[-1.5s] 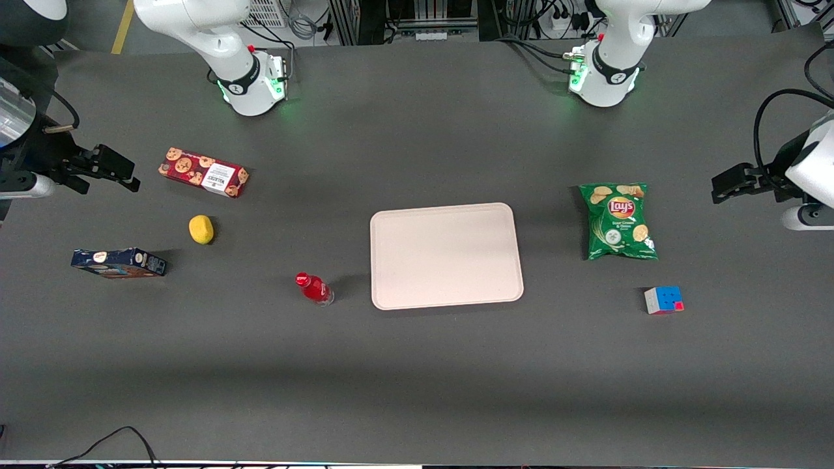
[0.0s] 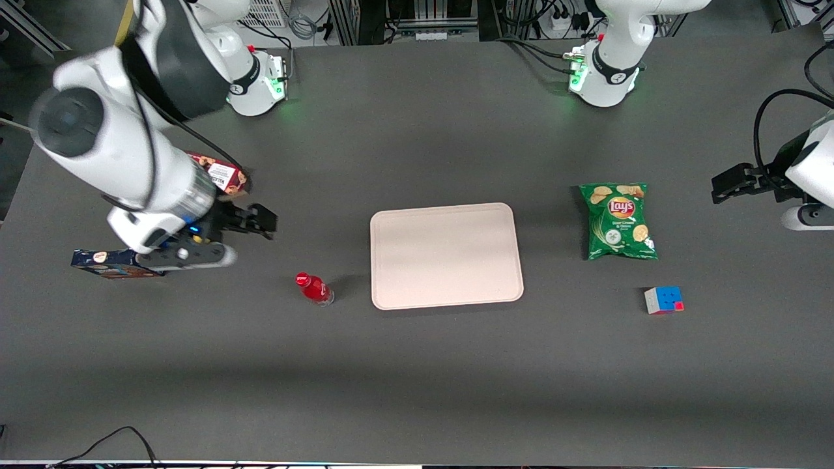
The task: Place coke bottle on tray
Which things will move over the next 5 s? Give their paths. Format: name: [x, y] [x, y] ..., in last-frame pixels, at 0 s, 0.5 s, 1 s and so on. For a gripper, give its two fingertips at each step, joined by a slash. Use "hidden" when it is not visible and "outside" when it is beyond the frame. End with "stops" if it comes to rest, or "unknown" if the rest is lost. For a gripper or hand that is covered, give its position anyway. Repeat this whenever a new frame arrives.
red coke bottle: [314, 288] [314, 288] [314, 288] [314, 288] [314, 288] [314, 288] [320, 280] [346, 245] [370, 219] [383, 236] [393, 250]
gripper: [221, 238]/[268, 234] [270, 273]/[312, 271] [285, 284]/[325, 282] [288, 280]/[326, 278] [296, 282]/[320, 281] [302, 283]/[315, 282] [296, 280]/[309, 279] [287, 225]/[303, 223] [367, 205]/[382, 206] [387, 242]/[401, 243] [386, 244]/[399, 244]

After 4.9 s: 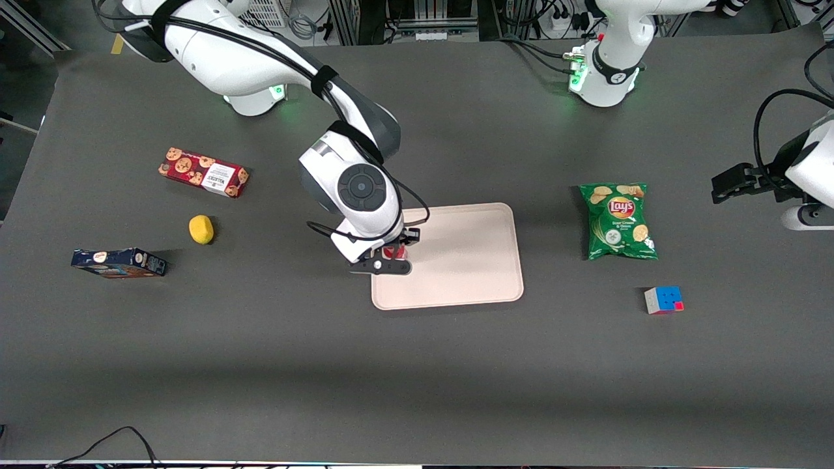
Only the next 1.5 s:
gripper: [387, 244]/[399, 244] [375, 246]/[405, 249] [272, 256]/[317, 261] [136, 231]/[179, 232]

